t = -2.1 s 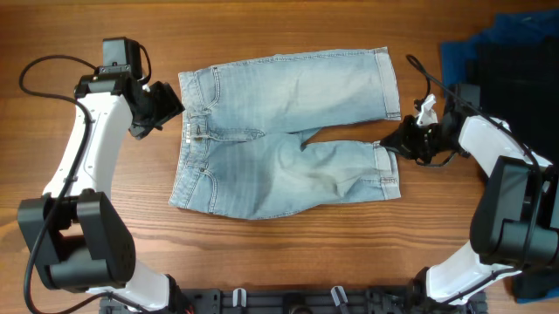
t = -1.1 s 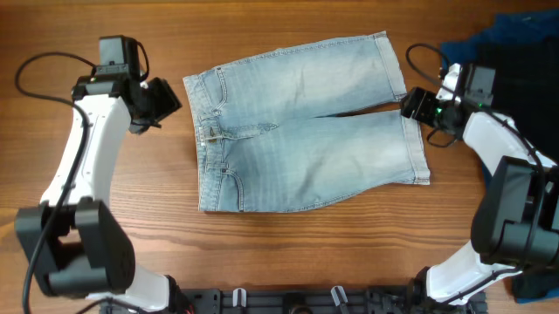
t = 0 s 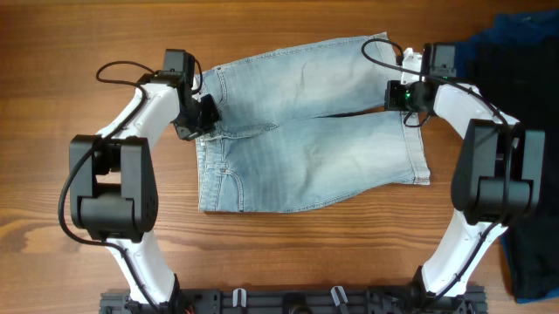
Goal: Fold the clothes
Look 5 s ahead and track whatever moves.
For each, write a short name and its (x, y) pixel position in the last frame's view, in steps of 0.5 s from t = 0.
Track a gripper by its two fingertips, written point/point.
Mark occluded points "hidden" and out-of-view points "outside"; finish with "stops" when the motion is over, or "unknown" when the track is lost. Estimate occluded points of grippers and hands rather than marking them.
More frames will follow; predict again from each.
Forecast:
robot's left gripper: (213, 127)/(213, 127) (204, 99)/(204, 99) (195, 93)/(195, 93) (180, 84)/(192, 77) (190, 90)/(198, 85) (195, 71)/(198, 69) (155, 53)/(188, 36) (158, 121)/(195, 99) stops
robot's right gripper: (388, 99)/(388, 99) (390, 115)/(390, 115) (397, 88)/(411, 90) (402, 69)/(445, 74) (403, 69)/(446, 74) (403, 69)/(446, 74) (403, 69)/(446, 74) (406, 130)/(441, 138) (396, 178)/(420, 189) (398, 184)/(418, 196) (407, 189)/(408, 189)

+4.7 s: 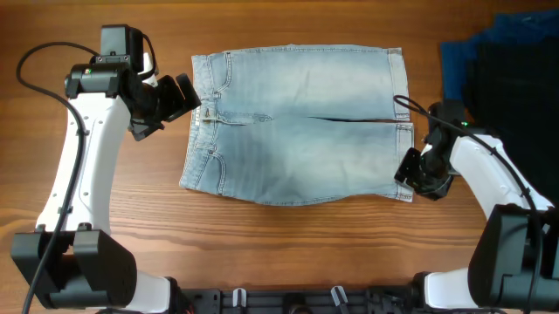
light blue denim shorts: (299, 124) (304, 126) (308, 126) stops
robot's left gripper: (160, 124)/(198, 102) (160, 124)/(198, 102) (169, 114)/(189, 102) (240, 116)/(240, 116) (256, 132)/(256, 132) (253, 132)/(253, 132) (259, 91)/(259, 91) (249, 108)/(249, 108) (233, 84)/(233, 84) (175, 116)/(209, 105) (178, 160)/(217, 145)
robot's right gripper: (399, 182)/(417, 192) (412, 192)/(412, 192) (426, 173)/(440, 183) (372, 118)/(373, 119) (344, 138)/(345, 138) (376, 138)/(376, 138) (369, 82)/(369, 82) (371, 116)/(371, 116) (371, 105)/(374, 105) (429, 128)/(442, 134) (404, 195)/(429, 213)

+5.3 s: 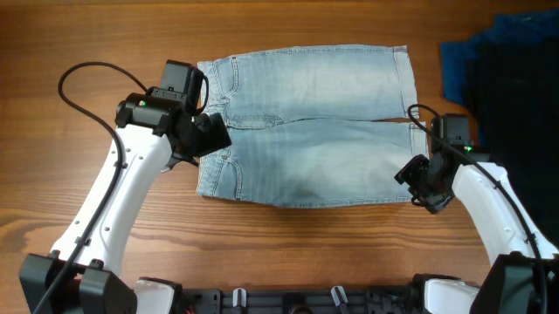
light blue denim shorts: (311, 126) (311, 126) (311, 126) (310, 125) (310, 125) (310, 125) (306, 131) (297, 145) (297, 131) (287, 112) (279, 105)
robot's left gripper: (177, 157)/(220, 140) (177, 156)/(220, 139) (177, 156)/(220, 139) (190, 183)/(229, 165) (206, 202)/(225, 185) (204, 199)/(221, 179) (210, 195)/(211, 194) (195, 209)/(195, 209) (190, 186)/(190, 186) (180, 132)/(180, 132) (165, 100)/(165, 100)
robot's right gripper: (402, 181)/(421, 199) (409, 187)/(421, 201) (414, 185)/(415, 186) (414, 185)/(415, 186) (414, 185)/(415, 186) (414, 185)/(415, 186) (414, 187)/(415, 188) (420, 205)/(421, 206) (437, 158)/(438, 159) (425, 112)/(426, 112) (395, 92)/(396, 92)

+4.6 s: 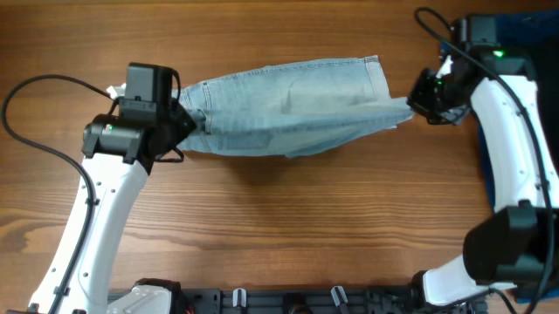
light blue denim shorts: (284, 108) (278, 104) (274, 101) (273, 100) (273, 100) (273, 100) (270, 100) (266, 100) (265, 100) (265, 102) (265, 106)
robot's left gripper: (173, 126)/(174, 126) (165, 96)/(165, 96) (166, 87)/(174, 79) (165, 67)/(167, 66) (157, 86)/(173, 76) (160, 90)/(176, 78) (165, 81)/(165, 81) (156, 91)/(156, 91) (150, 83)/(169, 70) (180, 98)/(181, 97) (171, 79)/(171, 79)
robot's right gripper: (415, 108)/(416, 108) (392, 88)/(393, 89) (358, 65)/(376, 74) (362, 64)/(370, 66) (365, 83)/(370, 84) (360, 101)/(363, 101) (360, 106)/(363, 106) (356, 105)/(360, 105) (352, 103)/(352, 103) (347, 128)/(347, 128) (353, 133)/(353, 134)

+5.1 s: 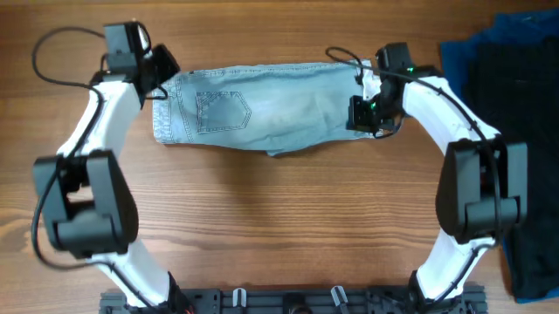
robot's left gripper: (170, 62)/(170, 62) (194, 71)/(194, 71) (198, 77)/(198, 77) (198, 77)/(198, 77) (196, 81)/(196, 81) (195, 31)/(195, 31) (244, 46)/(244, 46) (250, 62)/(250, 62) (257, 61)/(257, 61) (261, 70)/(261, 70) (256, 77)/(256, 77)
robot's right gripper: (347, 126)/(347, 126) (287, 131)/(287, 131) (273, 140)/(274, 140) (278, 151)/(278, 151) (279, 158)/(280, 158) (284, 123)/(284, 123) (322, 69)/(322, 69) (320, 70)/(321, 70) (319, 66)/(319, 66) (341, 51)/(341, 51) (361, 53)/(361, 53)

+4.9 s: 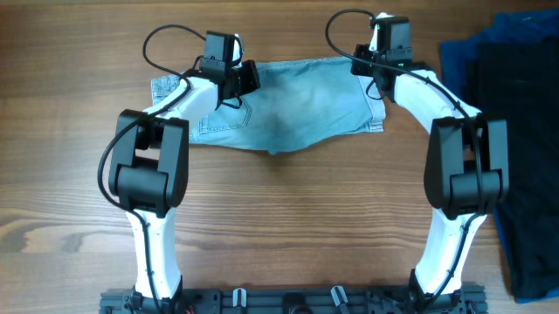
light blue denim shorts: (272, 103) (272, 103) (272, 103) (272, 103) (272, 103) (272, 103) (270, 106) (268, 110) stops
robot's left gripper: (257, 77)/(257, 77) (253, 67)/(253, 67) (244, 33)/(244, 33) (229, 70)/(229, 70) (221, 73)/(221, 73) (260, 116)/(260, 116) (256, 143)/(256, 143) (275, 102)/(275, 102) (274, 110)/(274, 110) (265, 98)/(265, 98) (272, 77)/(272, 77)
robot's right gripper: (362, 55)/(362, 55) (356, 63)/(356, 63) (358, 48)/(358, 48) (364, 131)/(365, 131) (362, 99)/(362, 99) (364, 102)/(364, 102) (364, 104)/(364, 104) (364, 105)/(364, 105) (362, 107)/(366, 107) (355, 106)/(374, 108) (345, 99)/(382, 101)

